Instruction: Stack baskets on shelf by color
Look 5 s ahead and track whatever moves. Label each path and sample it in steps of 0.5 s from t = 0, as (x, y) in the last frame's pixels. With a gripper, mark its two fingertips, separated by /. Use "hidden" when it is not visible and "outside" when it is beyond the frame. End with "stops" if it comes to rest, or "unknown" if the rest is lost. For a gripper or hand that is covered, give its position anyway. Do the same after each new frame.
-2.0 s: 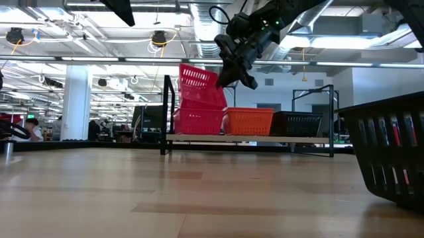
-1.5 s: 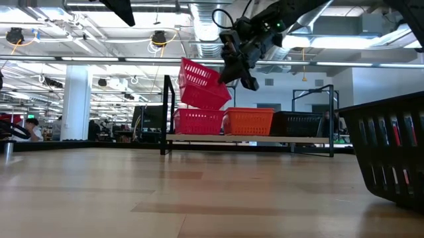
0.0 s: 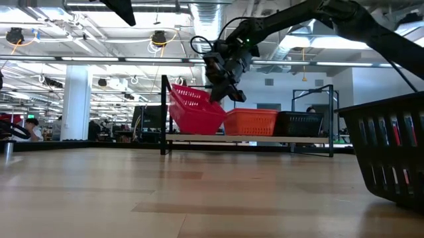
pink plastic basket: (197, 109) (200, 114) (201, 120) stops
pink plastic basket: (411, 151) (411, 151) (411, 151) (411, 151) (411, 151) (411, 151) (411, 151) (409, 149) (388, 124) (305, 72) (229, 62)
robot's right gripper: (210, 101)/(210, 101) (210, 97)/(213, 100) (211, 89)/(213, 90) (236, 69)/(236, 69) outside outside outside outside outside (309, 63)/(309, 64) (234, 64)/(234, 64)

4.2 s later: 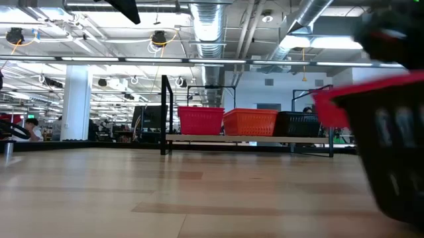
pink plastic basket: (370, 103) (262, 52) (207, 69) (197, 89) (204, 94) (203, 94) (205, 95) (207, 99) (203, 101) (200, 108) (197, 106)
robot's right gripper: outside (275, 60)/(275, 61) (216, 77)/(216, 77) (211, 97)/(211, 97) (217, 99)/(218, 99) (216, 98)/(216, 98) (218, 100)/(218, 100) (220, 104)/(220, 104) (216, 106)/(218, 107) (210, 103)/(217, 107) (204, 77)/(211, 82)

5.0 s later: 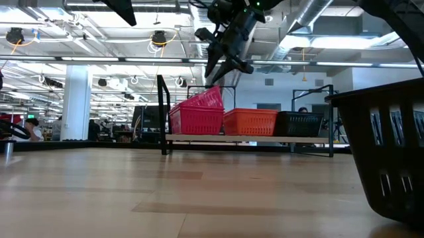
pink plastic basket: (197, 106) (192, 114) (189, 116) stops
black plastic basket: (386, 151) (386, 151) (386, 151) (386, 151) (386, 151) (386, 151) (386, 151) (386, 151) (381, 150) (356, 148) (332, 146)
robot's left gripper: (134, 27)/(134, 27) (134, 27)/(134, 27) (134, 27)/(134, 27) (132, 31)/(132, 31) (132, 31)/(132, 31) (136, 29)/(136, 29) (153, 32)/(153, 32) (167, 23)/(167, 23) stops
robot's right gripper: (204, 77)/(211, 82) (206, 85)/(209, 88) (209, 94)/(209, 95) (267, 44)/(268, 44) outside outside outside outside outside outside outside

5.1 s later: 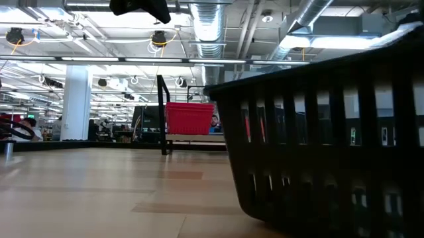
orange plastic basket: hidden (310, 17) (277, 16) (251, 5) (249, 10) (247, 14) (244, 17) (240, 21) (246, 26) (248, 35) (245, 59)
robot's left gripper: (167, 23)/(167, 23) (189, 3)/(189, 3) outside outside outside (218, 7)/(221, 6) (223, 2)/(223, 2) (215, 11)/(215, 11) (231, 21)/(231, 21) (224, 37)/(224, 37) (232, 62)/(232, 62)
robot's right gripper: outside (316, 16)/(316, 16) (283, 8)/(284, 8) outside (255, 9)/(255, 9) (252, 6)/(252, 6) (254, 8)/(255, 9) outside outside outside outside

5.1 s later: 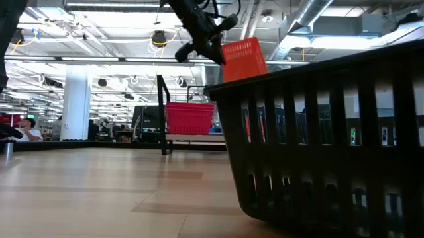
orange plastic basket: (244, 63) (245, 74) (246, 84) (240, 92) (240, 97) (242, 107) (245, 110) (248, 113) (248, 118) stops
robot's left gripper: (224, 65)/(224, 65) (225, 62)/(225, 62) (228, 82)/(228, 82) (223, 85)/(223, 85) (223, 90)/(223, 90) (227, 99)/(227, 99) (227, 104)/(227, 104) (232, 94)/(235, 92) (224, 91)/(230, 87) (213, 53)/(218, 50) outside
robot's right gripper: outside outside outside outside outside outside outside outside outside outside/(312, 1) (282, 60)/(282, 60)

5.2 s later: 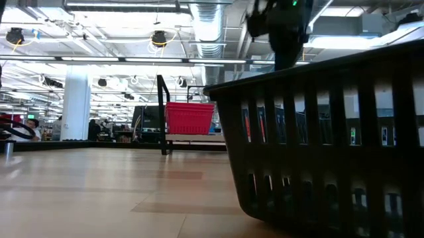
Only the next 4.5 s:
robot's right gripper: (277, 87)/(277, 87) (266, 123)/(266, 123) (259, 118)/(259, 118) (259, 118)/(259, 118) (258, 80)/(258, 80) (240, 95)/(240, 95) (228, 107)/(228, 107) (223, 94)/(223, 94) (205, 62)/(205, 62) (195, 94)/(195, 94)

